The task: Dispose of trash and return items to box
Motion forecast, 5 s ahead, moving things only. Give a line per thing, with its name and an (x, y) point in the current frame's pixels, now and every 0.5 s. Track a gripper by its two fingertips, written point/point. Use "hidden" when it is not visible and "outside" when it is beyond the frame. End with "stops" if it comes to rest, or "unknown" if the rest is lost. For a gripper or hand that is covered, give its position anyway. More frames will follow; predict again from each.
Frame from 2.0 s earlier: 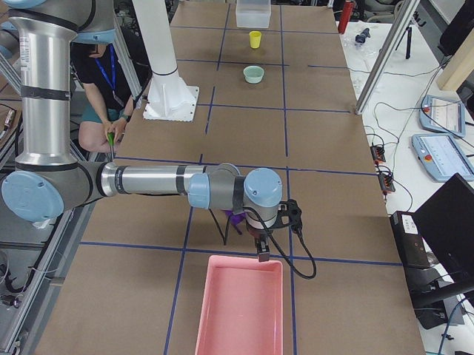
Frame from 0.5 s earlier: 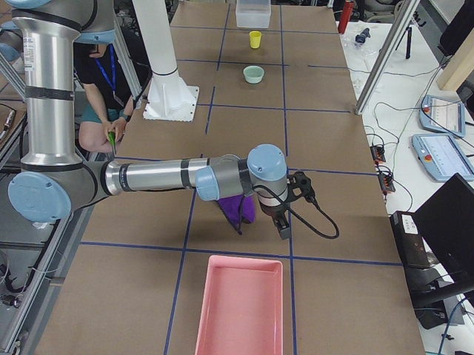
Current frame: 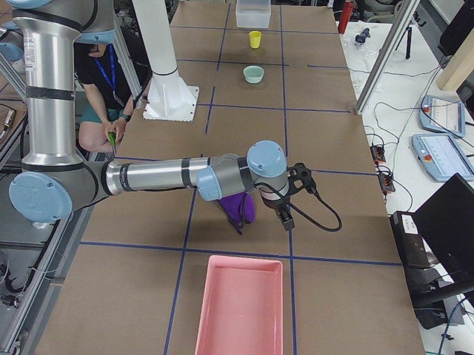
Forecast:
yellow cup: (255, 39) (255, 39) (255, 39) (254, 39) (254, 39) (253, 39) (255, 25) (256, 8) (255, 2) (251, 3) (252, 6)
left gripper: outside outside (260, 22)/(260, 19) (258, 25)/(258, 22) (256, 28)/(256, 25) (254, 31)/(254, 29) outside outside outside outside outside

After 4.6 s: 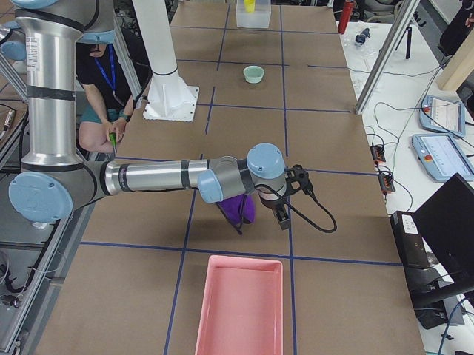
yellow cup: (250, 4) (253, 7) (256, 10) stops
purple cloth: (236, 205) (236, 205) (236, 205) (236, 205) (236, 205) (236, 205) (236, 205) (238, 206) (251, 214) (264, 222) (258, 257)
right gripper: (286, 229)/(285, 224) (286, 229)/(285, 224) (286, 229)/(285, 225) (282, 226)/(281, 221) (266, 212)/(265, 207) (250, 199)/(250, 193) (246, 195)/(246, 191) (247, 195)/(247, 193) (260, 201)/(260, 198) (273, 207)/(273, 204) (273, 238)/(273, 234)

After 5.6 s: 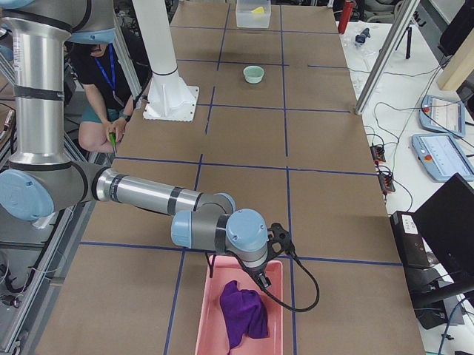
pale green bowl: (253, 74) (253, 74) (253, 74) (253, 74) (253, 74) (254, 74) (255, 66) (257, 39) (260, 13) (258, 0) (252, 1)
right gripper: (267, 287)/(267, 282) (274, 259)/(273, 253) (278, 238)/(278, 233) (278, 232)/(277, 227) (278, 227)/(277, 223) stops

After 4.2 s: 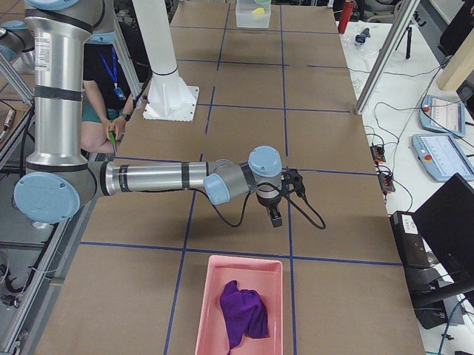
pale green bowl: (261, 0) (255, 0) (250, 2) (250, 10) (250, 18) stops
right gripper: (278, 226)/(277, 222) (279, 227)/(278, 223) (280, 228)/(279, 223) (280, 228)/(279, 223) (280, 228)/(279, 223) (281, 227)/(280, 222) (272, 232)/(271, 227) (264, 236)/(264, 231) (263, 237)/(263, 232) stops

